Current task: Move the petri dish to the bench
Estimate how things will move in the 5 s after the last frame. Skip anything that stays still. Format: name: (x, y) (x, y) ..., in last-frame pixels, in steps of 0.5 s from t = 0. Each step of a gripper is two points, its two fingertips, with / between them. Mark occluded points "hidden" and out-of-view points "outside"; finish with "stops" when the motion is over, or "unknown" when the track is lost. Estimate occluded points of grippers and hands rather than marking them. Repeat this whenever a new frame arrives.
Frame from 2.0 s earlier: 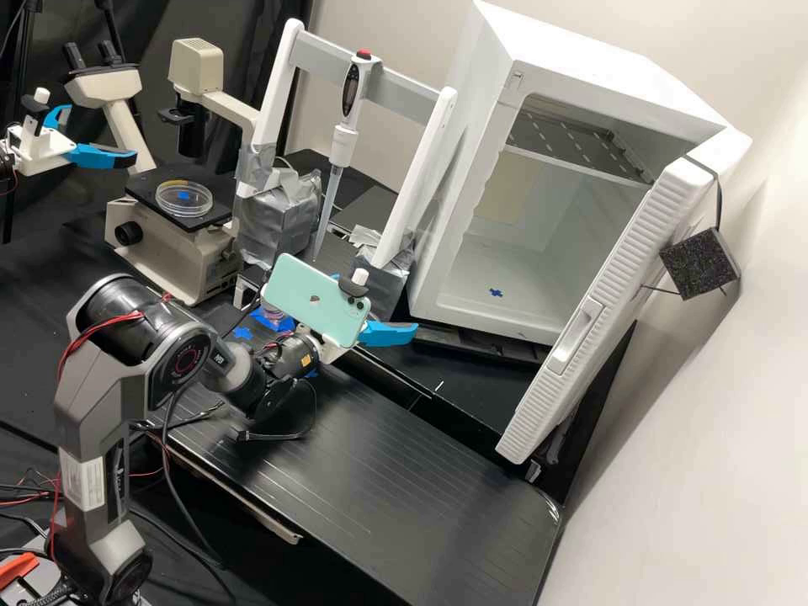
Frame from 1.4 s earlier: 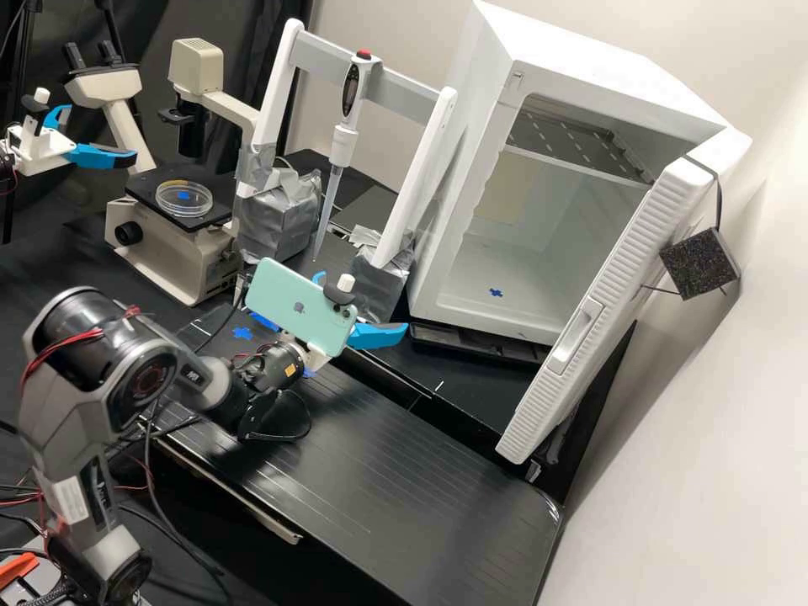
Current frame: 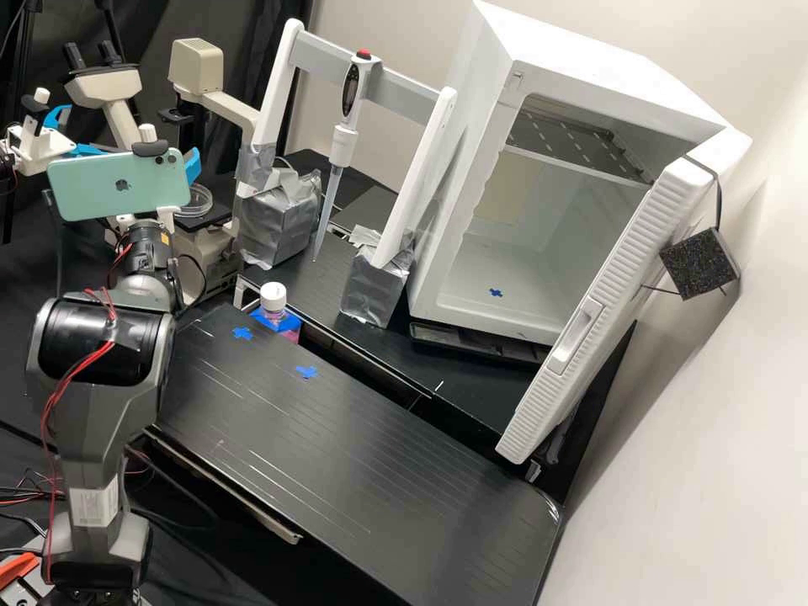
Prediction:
robot's right gripper: (199, 155)/(96, 157) (219, 164)/(126, 165) (240, 186)/(154, 179) (238, 186)/(152, 180) (225, 188)/(139, 188) (208, 195)/(158, 192) (208, 195)/(158, 192) (207, 194)/(157, 190) (205, 194)/(155, 192) (200, 195)/(148, 192) (212, 192)/(156, 190)

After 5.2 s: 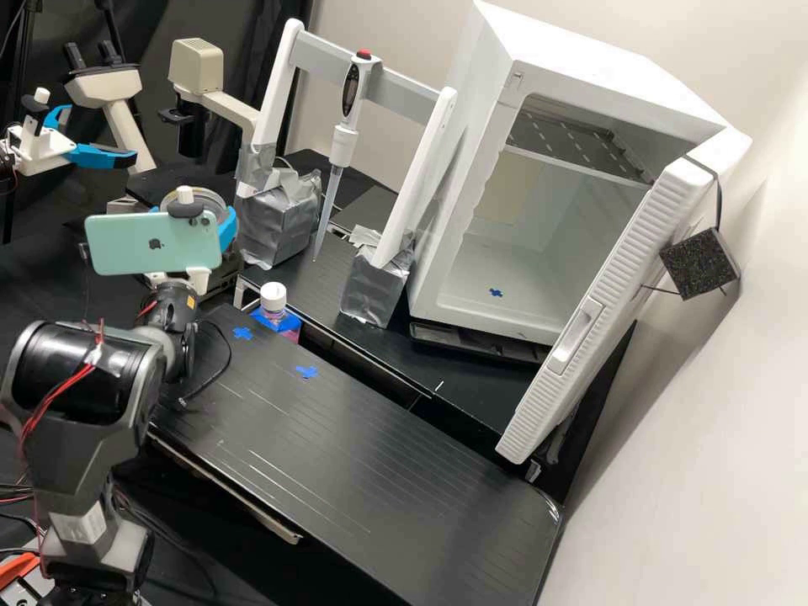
clear petri dish: (193, 210) (243, 261) (280, 316) (309, 353) (331, 374) (330, 374) (319, 371) (308, 369) stops
robot's right gripper: (229, 211)/(172, 209) (287, 259)/(229, 251) (317, 333)/(263, 323) (343, 367)/(290, 350) (363, 392)/(311, 372) (369, 392)/(317, 375) (338, 370)/(284, 356) (356, 384)/(263, 359) (356, 358)/(264, 333) (383, 326)/(292, 287) (393, 286)/(301, 239)

